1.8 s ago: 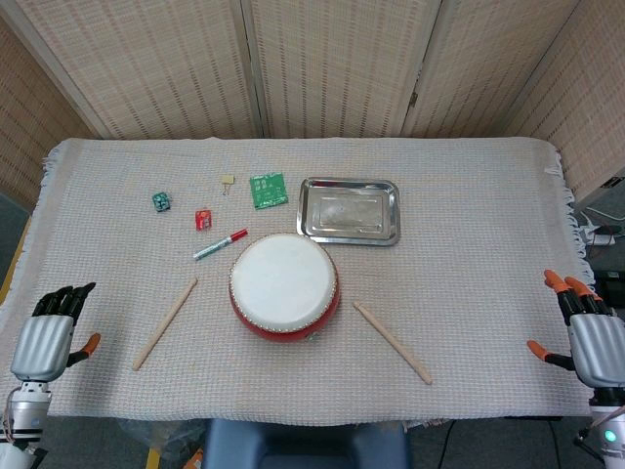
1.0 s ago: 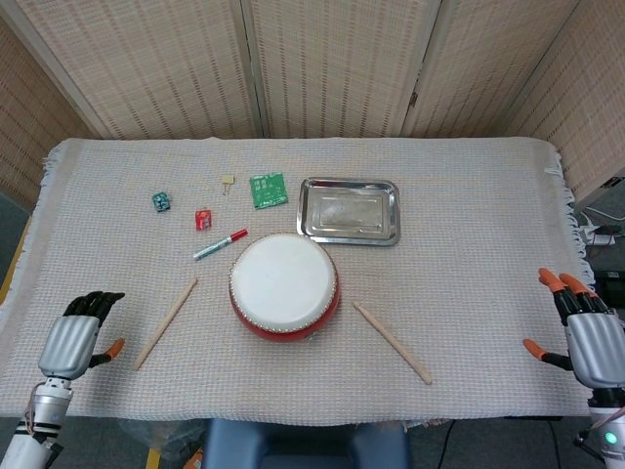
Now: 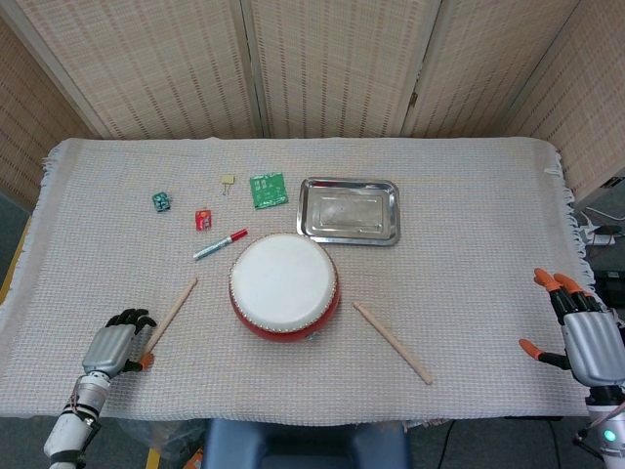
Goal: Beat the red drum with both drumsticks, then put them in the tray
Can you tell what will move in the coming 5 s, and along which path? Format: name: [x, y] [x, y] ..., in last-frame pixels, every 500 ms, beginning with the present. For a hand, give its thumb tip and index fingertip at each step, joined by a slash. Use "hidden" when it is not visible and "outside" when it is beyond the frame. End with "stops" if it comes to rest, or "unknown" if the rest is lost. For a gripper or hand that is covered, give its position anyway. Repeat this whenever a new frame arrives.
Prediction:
wooden drumstick: [165, 324] [165, 322] [144, 337] [140, 337] [140, 337] [140, 336] [142, 326] [139, 315] [131, 308] [118, 304] [108, 304]
left robot hand: [150, 356]/[155, 324] [146, 352]/[148, 330] [116, 349]/[116, 337] [144, 342]/[147, 319] [151, 340]/[154, 323] [157, 336]/[159, 325] [155, 326]/[155, 317] [147, 308]/[149, 304] [133, 300]/[142, 296] [113, 295]/[124, 292] [98, 295]/[102, 282]
right robot hand: [520, 341]/[536, 270] [520, 342]/[536, 271] [520, 344]/[538, 273] [522, 344]/[541, 273] [525, 344]/[545, 273] [528, 345]/[549, 273] stops

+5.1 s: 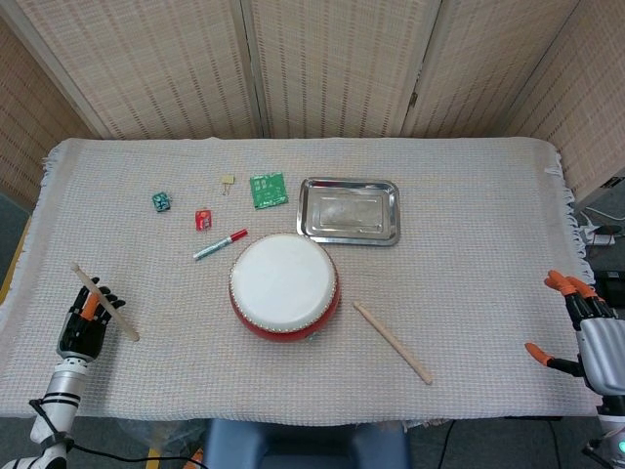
wooden drumstick: [106, 304] [98, 310] [93, 317] [93, 320] [94, 322] [91, 328] [89, 338] [100, 331] [110, 331] [112, 323] [121, 316]
left robot hand: [95, 295]/[98, 279] [77, 292]/[87, 286] [81, 293]/[93, 296] [97, 296]/[103, 306] [115, 305]/[107, 312] [116, 314]/[106, 320] [126, 326]/[114, 332] [130, 327]/[119, 334] [134, 328]/[124, 334] [129, 316]/[121, 322] [128, 304]/[122, 311]
right robot hand: [526, 344]/[550, 272] [526, 344]/[550, 272] [527, 343]/[551, 270] [525, 342]/[549, 270] [524, 342]/[549, 270] [525, 342]/[551, 270] [523, 343]/[550, 271] [524, 344]/[551, 271] [521, 348]/[545, 275] [479, 364]/[485, 291] [420, 376]/[408, 308]

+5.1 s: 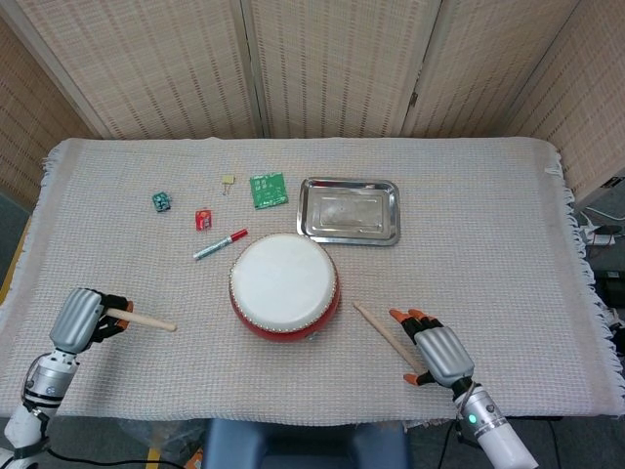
wooden drumstick: [393, 343] [393, 343] [396, 337] [396, 336] [396, 340] [398, 330] [405, 308] [413, 287] stops
right robot hand: [405, 377]/[391, 312] [405, 368]/[390, 307] [410, 352]/[396, 304] [386, 346]/[375, 314] [381, 344]/[373, 328] [383, 335]/[379, 325] [393, 307]/[389, 296] [412, 280]/[399, 268] [412, 284]/[395, 276] [398, 307]/[390, 293] [388, 316]/[389, 306]

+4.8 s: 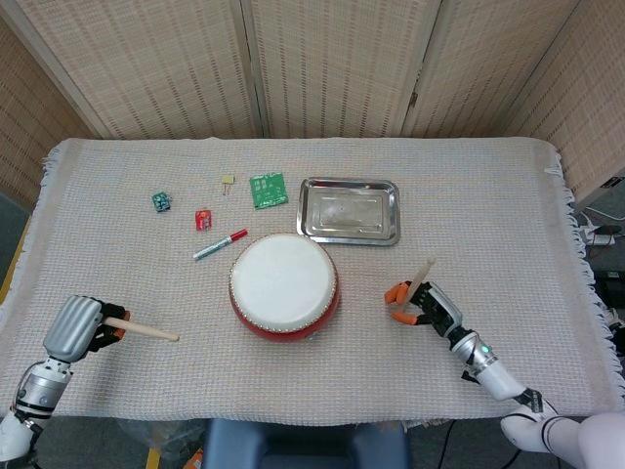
wooden drumstick: [125, 324] [127, 326] [127, 326] [134, 322] [164, 312] [196, 292] [223, 274] [225, 261] [230, 268] [219, 258] [224, 264]
wooden drumstick: [414, 287] [416, 291] [407, 292] [393, 300] [390, 277] [371, 258] [354, 245] [357, 246] [348, 245] [351, 254] [346, 245]
left robot hand: [128, 312]/[121, 319] [130, 313]/[123, 319] [130, 313]/[123, 319] [137, 310]/[129, 316] [163, 300]/[156, 305] [192, 282]/[186, 285] [215, 267]/[208, 268] [218, 254]/[211, 256] [221, 260]/[214, 262] [211, 250]/[204, 252] [214, 257]/[207, 259]
right robot hand: [393, 315]/[388, 301] [382, 317]/[390, 312] [380, 307]/[392, 313] [378, 305]/[389, 313] [381, 280]/[391, 289] [365, 261]/[374, 269] [349, 250]/[359, 257] [352, 251]/[362, 258] [343, 250]/[354, 257] [346, 257]/[355, 263] [342, 250]/[352, 256]

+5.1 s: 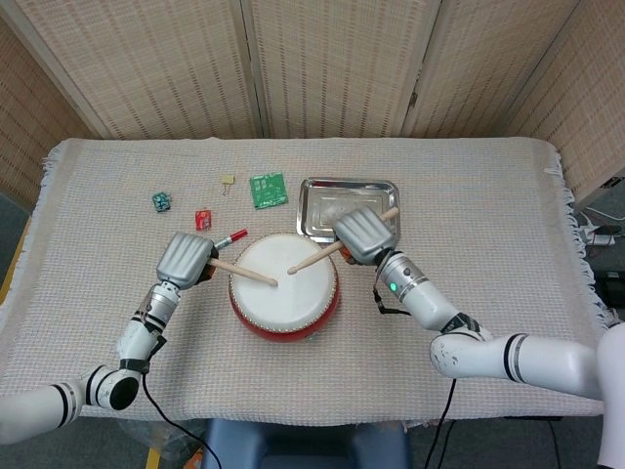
wooden drumstick: [226, 267] [226, 268] [212, 258] [195, 254] [189, 258] [184, 259] [182, 260] [187, 260] [215, 263] [236, 257] [256, 253]
wooden drumstick: [344, 242] [344, 236] [348, 240] [357, 232] [375, 214] [363, 209] [351, 211] [343, 225] stops
left robot hand: [216, 259]/[209, 261] [216, 260]/[210, 262] [205, 251]/[198, 252] [190, 249]/[183, 249] [185, 252]/[178, 252] [180, 253]/[173, 254] [178, 254]/[171, 255] [184, 255]/[176, 255] [207, 256]/[201, 256] [228, 252]/[223, 251] [248, 250]/[241, 248]
right robot hand: [341, 247]/[351, 254] [340, 241]/[351, 248] [345, 245]/[354, 251] [353, 237]/[362, 243] [371, 217]/[379, 224] [360, 214]/[366, 218] [349, 217]/[350, 202] [346, 217]/[338, 175] [333, 233]/[319, 184] [314, 268]/[297, 221] [293, 288]/[276, 247]

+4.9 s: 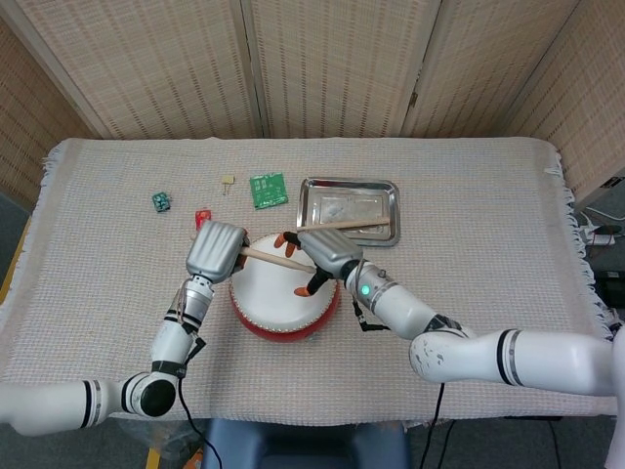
wooden drumstick: [254, 253] [263, 254] [267, 257] [270, 256] [270, 255] [272, 253] [278, 249] [300, 244] [328, 232] [349, 225] [353, 229]
left robot hand: [246, 250]/[239, 248] [256, 250]/[249, 248] [262, 253]/[255, 251] [264, 256]/[259, 251] [260, 254]/[258, 237] [257, 252]/[259, 217] [251, 252]/[261, 202] [234, 247]/[241, 192] [220, 245]/[226, 190] [208, 244]/[210, 187] [203, 244]/[205, 188]
right robot hand: [296, 291]/[276, 245] [280, 277]/[272, 252] [274, 266]/[272, 256] [274, 264]/[273, 254] [276, 262]/[275, 252] [279, 260]/[278, 251] [284, 258]/[283, 248] [303, 251]/[302, 242] [331, 239]/[330, 229] [353, 232]/[352, 222] [356, 235]/[355, 225]

